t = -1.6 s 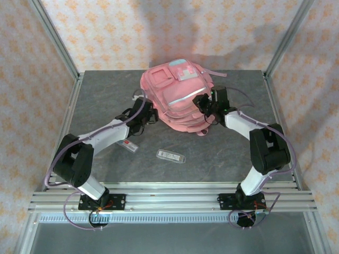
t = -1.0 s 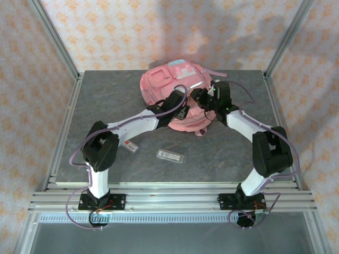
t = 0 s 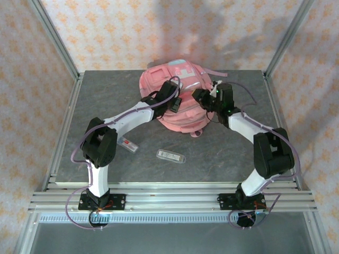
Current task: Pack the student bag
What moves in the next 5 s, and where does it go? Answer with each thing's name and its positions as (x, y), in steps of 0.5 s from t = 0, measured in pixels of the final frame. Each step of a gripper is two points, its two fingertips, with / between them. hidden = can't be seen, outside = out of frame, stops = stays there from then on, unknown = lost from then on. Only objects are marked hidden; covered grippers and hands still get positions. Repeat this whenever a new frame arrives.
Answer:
clear case with white label: (171, 156) (170, 156) (170, 157) (169, 157) (168, 156) (174, 140) hidden hidden hidden hidden hidden
robot's left gripper: (173, 99)/(173, 99) (171, 91)/(171, 91) (170, 87)/(170, 87) (169, 86)/(169, 86) (169, 86)/(169, 86) (168, 88)/(168, 88) (169, 96)/(169, 96) (172, 96)/(172, 96) stops
robot's right gripper: (192, 93)/(195, 96) (187, 118)/(195, 120) (174, 150)/(183, 147) (167, 165)/(177, 159) (170, 161)/(176, 157) (176, 146)/(182, 143) (184, 114)/(190, 114) (182, 99)/(188, 103) (178, 99)/(186, 104) (182, 102)/(182, 102) (172, 96)/(174, 98)

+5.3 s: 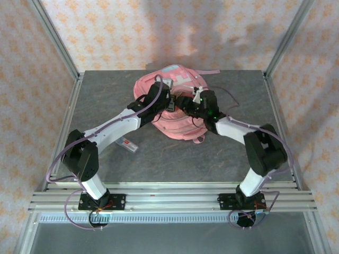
clear case with red label: (127, 144) (127, 144) (127, 144) (127, 144) (128, 142) (140, 132) (154, 124) (157, 126) (166, 126) (201, 109) (203, 111)
robot's left gripper: (172, 97)/(172, 97) (154, 105)/(167, 104) (120, 145)/(134, 134) (115, 147)/(128, 136) (118, 144)/(124, 141) (135, 119)/(141, 116) (151, 115)/(157, 113) (155, 118)/(162, 115) (156, 116)/(170, 112) (164, 98)/(181, 101) (170, 101)/(185, 110)
robot's right gripper: (174, 101)/(177, 104) (188, 121)/(196, 122) (172, 134)/(181, 132) (171, 133)/(179, 132) (170, 135)/(179, 134) (163, 138)/(170, 137) (160, 134)/(167, 133) (162, 129)/(168, 129) (168, 129)/(169, 129) (199, 116)/(201, 116) (207, 121)/(208, 122)

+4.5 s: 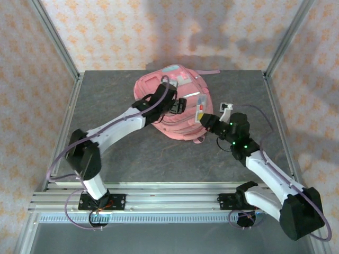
clear case with red label: (201, 109) (203, 111) (205, 113) (201, 111) (191, 105) hidden hidden hidden hidden hidden hidden
robot's left gripper: (165, 98)/(181, 101) (170, 101)/(185, 110) (173, 104)/(183, 111) (177, 100)/(177, 100) (172, 93)/(172, 93) (176, 95)/(176, 95) (176, 95)/(176, 95) (178, 96)/(178, 96) (186, 96)/(186, 96) (178, 100)/(190, 101) (162, 106)/(173, 104)
robot's right gripper: (200, 116)/(201, 116) (207, 121)/(208, 122) (206, 121)/(207, 122) (203, 123)/(204, 124) (188, 118)/(189, 119) (184, 102)/(186, 105) (188, 107)/(189, 109) (181, 103)/(181, 103) (190, 113)/(193, 115) (184, 125)/(189, 126) (179, 122)/(185, 123)

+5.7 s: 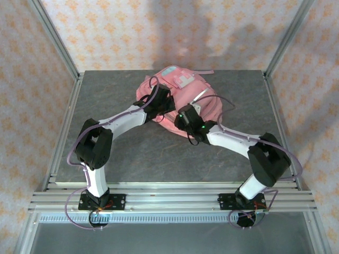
pink backpack: (180, 101) (181, 100) (181, 101) (181, 101) (181, 101) (180, 102) (176, 107) stops
robot's left gripper: (172, 104)/(172, 104) (173, 104)/(173, 104) (172, 104)/(172, 104) (172, 104)/(172, 104) (172, 104)/(172, 104) (172, 105)/(172, 105) (144, 99)/(152, 96) (150, 116)/(156, 113) (154, 114)/(154, 114) (150, 106)/(150, 106) (137, 118)/(148, 112)
robot's right gripper: (179, 119)/(185, 121) (186, 120)/(186, 120) (188, 122)/(190, 123) (185, 121)/(189, 122) (190, 122)/(190, 122) (193, 124)/(193, 124) (160, 129)/(160, 129) (161, 131)/(161, 131) (174, 129)/(174, 129) (176, 126)/(176, 126) (161, 131)/(161, 131)

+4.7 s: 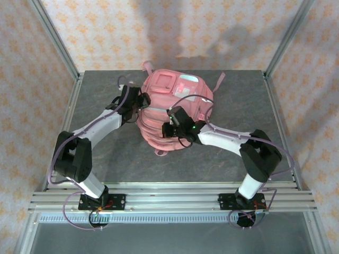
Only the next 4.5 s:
robot's left gripper: (138, 102)/(146, 98) (145, 124)/(154, 119) (151, 117)/(151, 117) (150, 114)/(150, 114) (151, 112)/(151, 112) (148, 112)/(148, 112) (149, 111)/(149, 111) (147, 111)/(147, 111) (126, 108)/(142, 101) (91, 120)/(112, 113)
robot's right gripper: (164, 129)/(164, 129) (161, 131)/(161, 131) (164, 130)/(164, 130) (185, 124)/(185, 124) (186, 121)/(186, 121) (178, 126)/(178, 126) (187, 119)/(187, 119) (190, 112)/(196, 113) (202, 106)/(219, 111) (231, 106)/(250, 114)

